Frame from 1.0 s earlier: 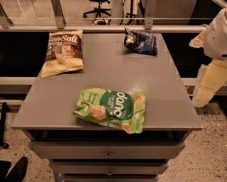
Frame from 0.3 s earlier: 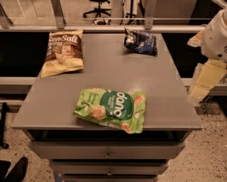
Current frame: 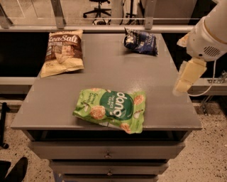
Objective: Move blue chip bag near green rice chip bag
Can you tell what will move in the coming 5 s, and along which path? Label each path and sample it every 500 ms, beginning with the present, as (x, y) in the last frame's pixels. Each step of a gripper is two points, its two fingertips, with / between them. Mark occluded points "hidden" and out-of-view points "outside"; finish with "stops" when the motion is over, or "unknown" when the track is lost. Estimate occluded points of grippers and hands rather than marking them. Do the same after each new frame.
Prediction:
blue chip bag: (140, 42) (140, 42) (140, 42) (140, 42) (140, 42) (140, 42) (139, 42) (136, 43) (132, 44) (132, 47) (134, 63)
robot gripper: (177, 93)/(178, 43) (157, 73)/(159, 37) (143, 58)/(146, 31) (138, 52)/(142, 30) (136, 49)/(140, 30) (135, 49)/(139, 34) (137, 45)/(139, 37) (137, 42)/(138, 38) (132, 43)/(133, 37) (133, 45)/(134, 38) (136, 61)/(137, 53)

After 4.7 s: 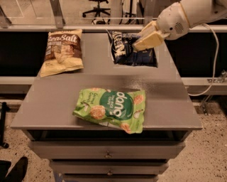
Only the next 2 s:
blue chip bag: (133, 49) (135, 70) (140, 79) (147, 83) (150, 84)
robot gripper: (134, 48)/(135, 39) (137, 68)/(138, 60) (143, 78)/(143, 70) (149, 82)/(149, 74) (152, 83)/(153, 75)

